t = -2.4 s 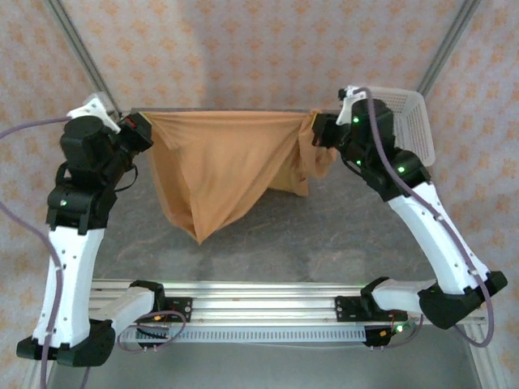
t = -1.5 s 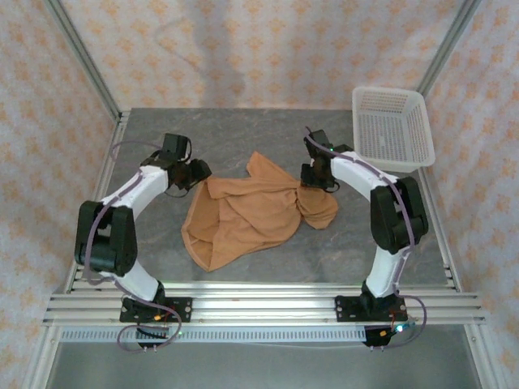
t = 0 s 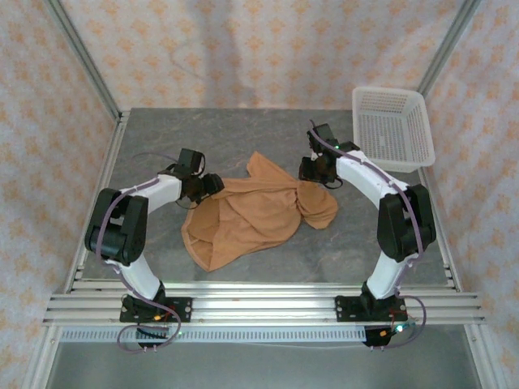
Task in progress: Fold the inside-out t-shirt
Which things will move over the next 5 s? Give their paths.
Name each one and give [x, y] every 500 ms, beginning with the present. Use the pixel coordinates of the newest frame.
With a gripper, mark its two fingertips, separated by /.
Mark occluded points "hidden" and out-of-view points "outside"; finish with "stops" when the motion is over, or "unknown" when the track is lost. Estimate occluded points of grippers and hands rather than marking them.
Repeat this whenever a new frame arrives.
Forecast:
orange t-shirt: [252, 211] [252, 211] [251, 207] [248, 198] [253, 188] [258, 179] [261, 179] [261, 192] [261, 198] [262, 175] [263, 165]
robot's left gripper: [209, 193]/[220, 187] [218, 190]/[218, 190] [212, 159]/[212, 158] [191, 133]/[191, 132] [138, 82]/[138, 81] [75, 71]/[75, 71] [160, 92]/[160, 92] [181, 128]/[193, 117] [208, 191]/[221, 183] [202, 164]/[212, 156] [183, 169]/[191, 164]
robot's right gripper: [304, 176]/[313, 177] [304, 174]/[313, 175] [309, 181]/[317, 182] [324, 144]/[324, 144] [386, 87]/[386, 87] [462, 81]/[462, 81] [368, 68]/[368, 68] [317, 103]/[336, 105] [312, 193]/[329, 197] [309, 151]/[323, 157] [307, 166]/[324, 171]

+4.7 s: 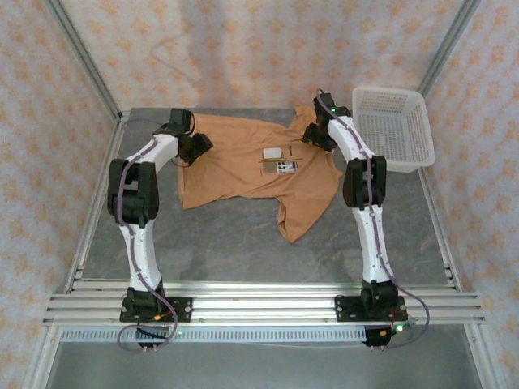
robot's left gripper: [198, 155]/[208, 147] [181, 195]/[188, 190] [180, 193]/[188, 188] [183, 194]/[189, 190] [182, 193]/[189, 188] [183, 195]/[189, 191] [185, 192]/[186, 191] [180, 181]/[181, 181] [178, 180]/[178, 179] [189, 192]/[189, 192] [190, 198]/[195, 195]
robot's right gripper: [307, 142]/[322, 147] [301, 182]/[317, 186] [304, 211]/[319, 213] [301, 202]/[316, 204] [302, 202]/[317, 204] [304, 199]/[319, 202] [301, 206]/[316, 208] [288, 236]/[302, 238] [297, 228]/[297, 228] [317, 195]/[317, 195] [318, 199]/[318, 199]

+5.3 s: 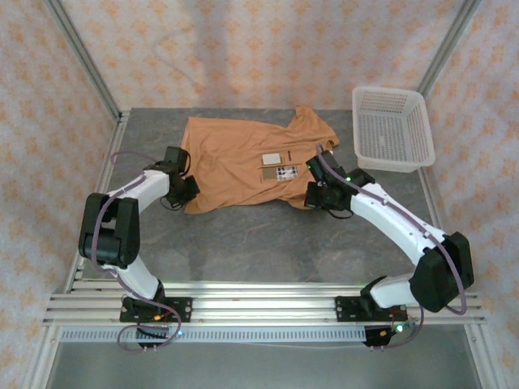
orange t-shirt: [259, 162] [252, 148] [247, 140] [257, 172] [265, 186] [265, 129] [258, 136] [255, 171] [255, 175] [260, 146] [261, 144]
robot's left gripper: [190, 197]/[191, 197] [177, 164]/[178, 164] [132, 114]/[133, 113] [165, 136]/[165, 135] [181, 157]/[182, 156] [173, 69]/[173, 68] [162, 115]/[163, 115] [179, 217]/[179, 217] [173, 208]/[174, 207] [174, 117]/[174, 117] [86, 99]/[87, 99]
robot's right gripper: [317, 200]/[317, 200] [321, 175]/[321, 175] [391, 103]/[391, 103] [363, 124]/[363, 124] [360, 149]/[360, 149] [369, 58]/[369, 58] [358, 116]/[358, 116] [333, 230]/[333, 230] [337, 231]/[337, 231] [354, 117]/[354, 117] [428, 97]/[428, 97]

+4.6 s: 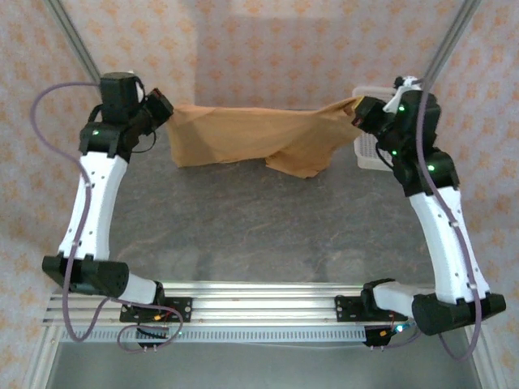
orange t-shirt: [263, 137] [261, 146] [254, 198] [258, 181] [262, 164] [260, 176] [255, 207] [260, 202] [267, 189] [270, 183] [270, 184]
robot's left gripper: [166, 105]/[167, 105] [71, 103]/[71, 102] [132, 104]/[133, 104] [159, 39]/[159, 38] [169, 124]/[170, 124] [175, 229]/[184, 222] [170, 197]/[184, 187] [193, 187]/[204, 180] [195, 156]/[208, 150] [175, 181]/[184, 176] [184, 192]/[191, 186]
robot's right gripper: [362, 102]/[362, 102] [449, 99]/[449, 99] [401, 96]/[401, 96] [381, 34]/[381, 34] [364, 123]/[364, 123] [332, 232]/[341, 238] [330, 215]/[339, 222] [301, 177]/[306, 181] [330, 166]/[334, 170] [302, 155]/[309, 160] [282, 167]/[290, 170]

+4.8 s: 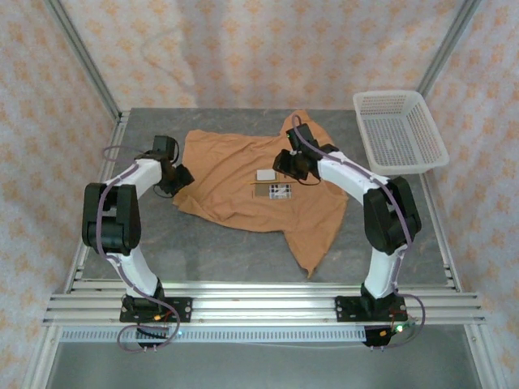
robot's left gripper: [181, 188]/[189, 182] [187, 195]/[188, 195] [175, 199]/[175, 199] [153, 230]/[168, 219] [192, 164]/[200, 159] [194, 143]/[198, 139] [185, 146]/[189, 143] [177, 155]/[184, 149] [182, 158]/[186, 155] [183, 148]/[183, 148] [181, 117]/[181, 117]
robot's right gripper: [278, 167]/[285, 170] [282, 168]/[291, 171] [293, 184]/[301, 187] [293, 183]/[301, 186] [290, 199]/[300, 202] [289, 221]/[298, 224] [296, 223]/[305, 225] stops

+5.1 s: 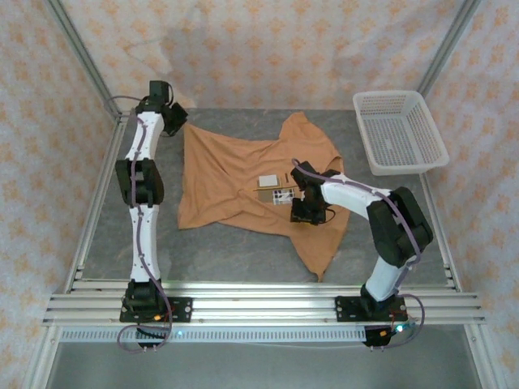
orange t-shirt: [266, 186] [266, 186] [266, 181] [264, 174] [262, 170] stops
robot's left gripper: [181, 122]/[182, 122] [172, 146]/[179, 140] [197, 198]/[204, 194] [180, 177]/[188, 172] [171, 204]/[178, 200] [170, 200]/[178, 195] [172, 194]/[179, 190] [174, 192]/[174, 192] [170, 179]/[171, 178] [169, 165]/[169, 165] [168, 166]/[169, 166]
robot's right gripper: [296, 221]/[305, 223] [294, 207]/[306, 210] [318, 203]/[331, 207] [319, 188]/[332, 192] [310, 200]/[323, 203] [309, 207]/[322, 211] [308, 206]/[321, 209] [308, 201]/[321, 205] [309, 229]/[321, 233] [303, 237]/[304, 237] [290, 192]/[290, 192]

